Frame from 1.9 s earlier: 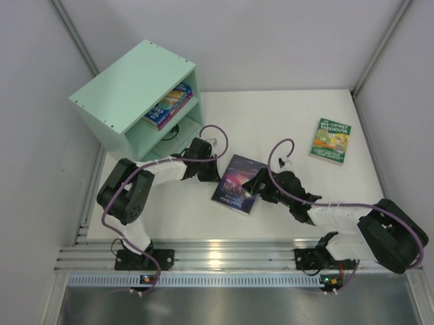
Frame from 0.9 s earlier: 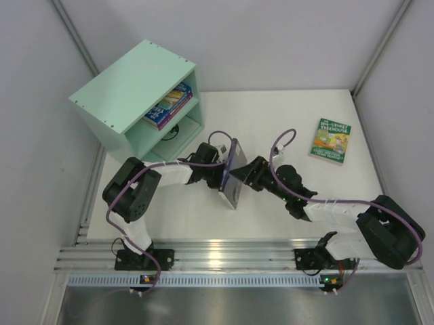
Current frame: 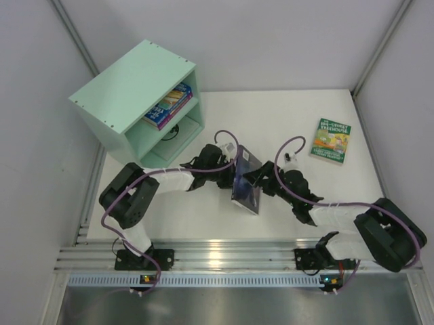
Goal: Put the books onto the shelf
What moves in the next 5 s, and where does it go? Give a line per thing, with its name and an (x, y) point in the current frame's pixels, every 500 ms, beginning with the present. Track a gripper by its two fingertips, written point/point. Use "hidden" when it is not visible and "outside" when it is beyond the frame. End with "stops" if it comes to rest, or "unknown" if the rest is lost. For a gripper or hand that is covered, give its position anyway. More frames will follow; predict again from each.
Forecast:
dark purple book: (247, 179) (263, 183) (268, 183) (270, 181) (259, 181) (230, 169) (202, 155) (191, 150) (181, 146) (173, 142) (174, 142)
robot's left gripper: (246, 187)/(246, 187) (261, 189)/(261, 189) (263, 185)/(263, 185) (264, 180)/(264, 180) (244, 176)/(247, 176) (197, 99)/(215, 99) (135, 87)/(157, 81) (127, 102)/(146, 93) (127, 104)/(146, 94) (124, 103)/(143, 94) (123, 104)/(142, 94)
robot's right gripper: (243, 175)/(255, 181) (254, 172)/(263, 177) (257, 170)/(269, 171) (265, 177)/(273, 176) (263, 177)/(266, 177) (245, 171)/(247, 173) (206, 150)/(207, 151) (187, 137)/(188, 139) (177, 140)/(178, 142) (178, 140)/(184, 148) (184, 138)/(191, 146)

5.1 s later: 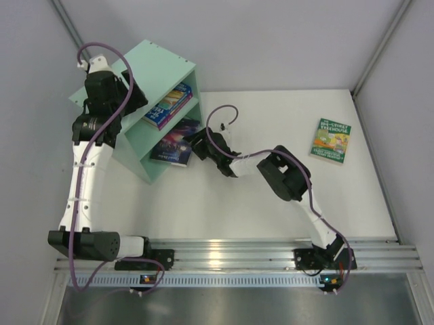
dark purple book: (174, 142) (174, 141) (171, 139) (173, 137) (172, 133) stops
robot's left gripper: (122, 103)/(142, 94) (122, 102)/(141, 93) (122, 101)/(142, 92) (125, 101)/(143, 91) (126, 101)/(144, 91) (126, 101)/(144, 91) (125, 101)/(144, 92) (155, 101)/(175, 102) (199, 143)/(199, 143) (190, 156)/(190, 156) (181, 146)/(181, 146)
robot's right gripper: (184, 138)/(191, 146) (188, 142)/(191, 144) (184, 142)/(186, 144) (188, 141)/(189, 144) (184, 138)/(184, 140) (182, 139)/(183, 142) (182, 139)/(185, 147) (207, 134)/(212, 140) (262, 148)/(263, 148) (283, 161)/(283, 161) (286, 162)/(286, 162)

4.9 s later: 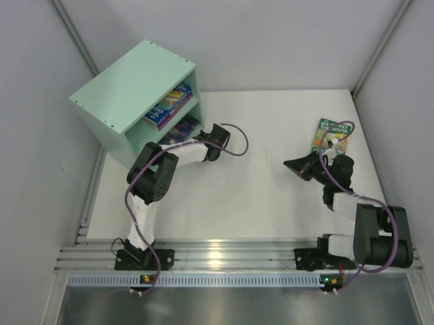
green Treehouse book: (331, 141) (331, 141) (331, 141) (331, 141) (331, 141) (331, 141) (321, 141) (316, 140) (316, 140) (303, 149) (269, 175)
robot's left gripper: (182, 147)/(182, 147) (180, 143)/(180, 143) (182, 145)/(182, 145) (189, 144)/(189, 144) (208, 120)/(232, 126) (212, 140)/(233, 147) (207, 145)/(227, 151) (205, 145)/(226, 151) (201, 150)/(222, 156) (193, 155)/(214, 160) (204, 174)/(218, 178)
robot's right gripper: (285, 162)/(285, 162) (287, 161)/(287, 161) (286, 161)/(287, 161) (289, 157)/(291, 160) (329, 120)/(346, 135) (331, 140)/(348, 153) (329, 140)/(343, 150) (293, 146)/(309, 153) (320, 116)/(337, 125) (316, 129)/(324, 132) (277, 176)/(286, 179)

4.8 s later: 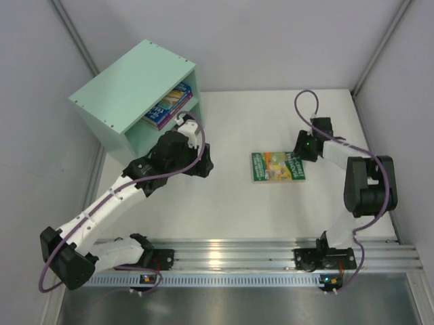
green Treehouse book: (278, 167) (252, 193) (252, 193) (250, 194) (252, 194) (253, 194) (252, 194) (249, 193) (244, 192) (241, 191) (234, 182)
robot's left gripper: (194, 161)/(213, 166) (221, 196)/(221, 196) (226, 207)/(226, 207) (228, 195)/(228, 195) (224, 196)/(231, 196) (228, 197)/(237, 196) (229, 197)/(237, 196) (232, 193)/(232, 193) (223, 192)/(223, 192) stops
robot's right gripper: (293, 156)/(301, 158) (274, 168)/(287, 171) (257, 172)/(269, 172) (258, 194)/(268, 194) (257, 190)/(270, 192) (259, 190)/(269, 192) (256, 190)/(267, 192) (254, 189)/(269, 191) (251, 188)/(265, 192) (242, 187)/(255, 192) (244, 194)/(248, 196)

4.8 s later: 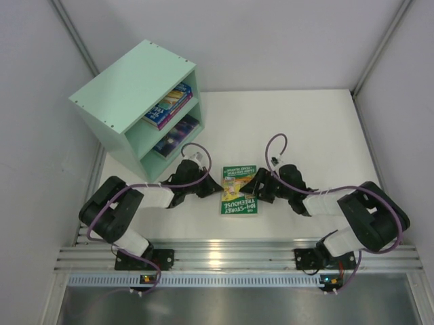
green Treehouse book: (239, 190) (222, 167) (205, 144) (188, 123) (175, 111) (172, 108) (169, 106) (168, 104) (168, 104) (166, 101) (164, 101)
robot's left gripper: (222, 192)/(222, 192) (206, 187)/(217, 184) (167, 95)/(190, 87) (136, 87)/(165, 75) (137, 99)/(166, 89) (142, 104)/(171, 95) (136, 106)/(164, 97) (134, 110)/(163, 101) (134, 110)/(164, 102) (139, 110)/(168, 102) (140, 111)/(169, 104)
robot's right gripper: (240, 190)/(250, 194) (244, 191)/(246, 192) (227, 149)/(229, 150) (194, 130)/(196, 132) (181, 117)/(183, 119) (172, 100)/(173, 103) (170, 104)/(173, 109) (172, 103)/(178, 111) (177, 107)/(178, 109) (176, 104)/(177, 107) (171, 101)/(173, 104)

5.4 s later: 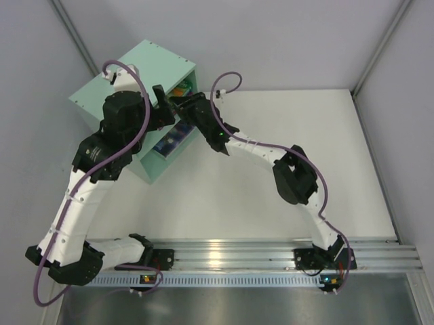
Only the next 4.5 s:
robot's left gripper: (140, 111)/(169, 105) (152, 107)/(172, 110) (197, 111)/(197, 111) (196, 112)/(196, 112) (184, 107)/(184, 107) (179, 105)/(179, 105) (176, 105)/(176, 105) (180, 105)/(180, 105) (172, 104)/(172, 104) (181, 109)/(181, 109)
robot's right gripper: (171, 99)/(174, 105) (177, 97)/(181, 103) (220, 111)/(224, 115) (285, 138)/(287, 140) (295, 146)/(297, 147) stops

